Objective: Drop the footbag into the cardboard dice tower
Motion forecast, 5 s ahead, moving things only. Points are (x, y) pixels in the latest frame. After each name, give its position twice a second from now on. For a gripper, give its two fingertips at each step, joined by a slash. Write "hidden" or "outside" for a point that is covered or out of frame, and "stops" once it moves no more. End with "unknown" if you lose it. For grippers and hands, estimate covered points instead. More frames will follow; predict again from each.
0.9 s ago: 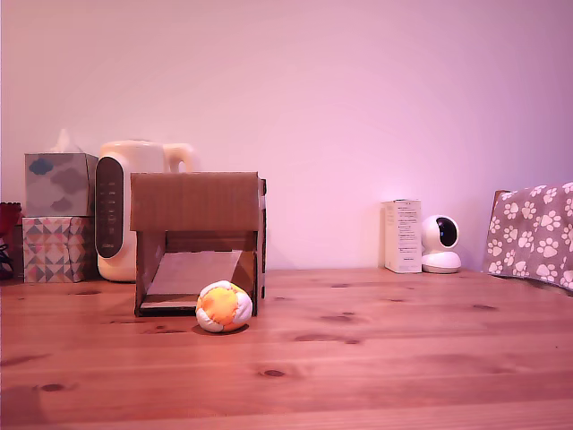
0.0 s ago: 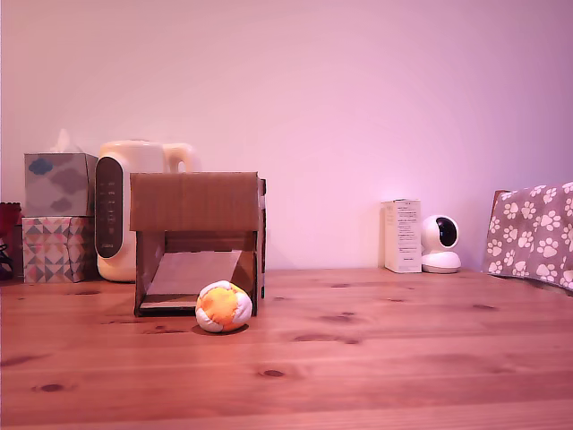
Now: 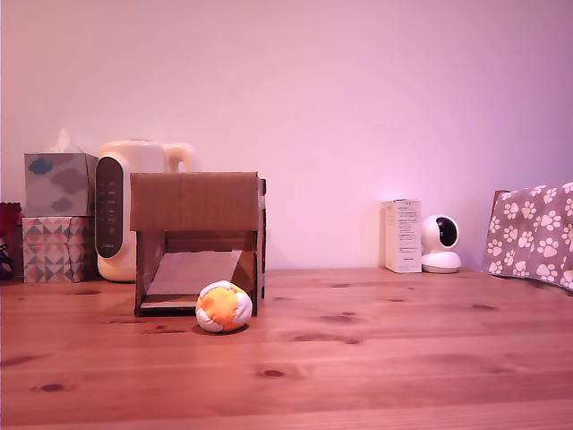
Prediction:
orange and white footbag: (224, 307) (224, 307) (224, 307) (224, 307) (224, 307) (224, 307) (224, 307) (219, 234) (206, 124) (188, 69) (202, 102)
gripper: outside (57, 88)/(58, 87) (169, 183)/(170, 183) (178, 241)/(216, 231) (185, 271)/(238, 268) (210, 300)/(261, 296) (225, 314)/(241, 313) (222, 247)/(232, 244) (209, 131)/(218, 126) (189, 61)/(198, 57) (217, 128)/(225, 125)

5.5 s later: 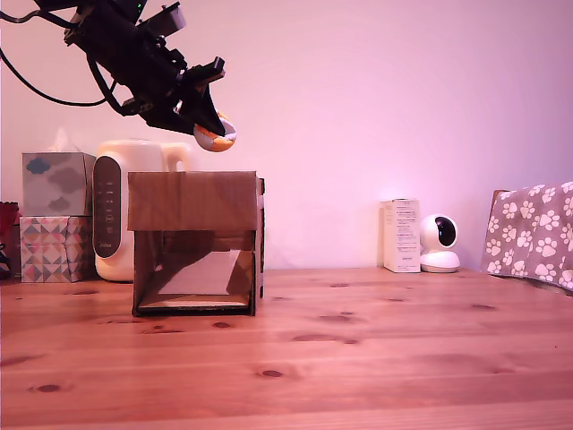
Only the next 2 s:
orange and white footbag: (215, 132) (200, 274) (184, 306) stops
gripper: (215, 137)/(224, 134) (200, 153)/(228, 143) (207, 139)/(209, 138) (170, 109)/(170, 109) unknown

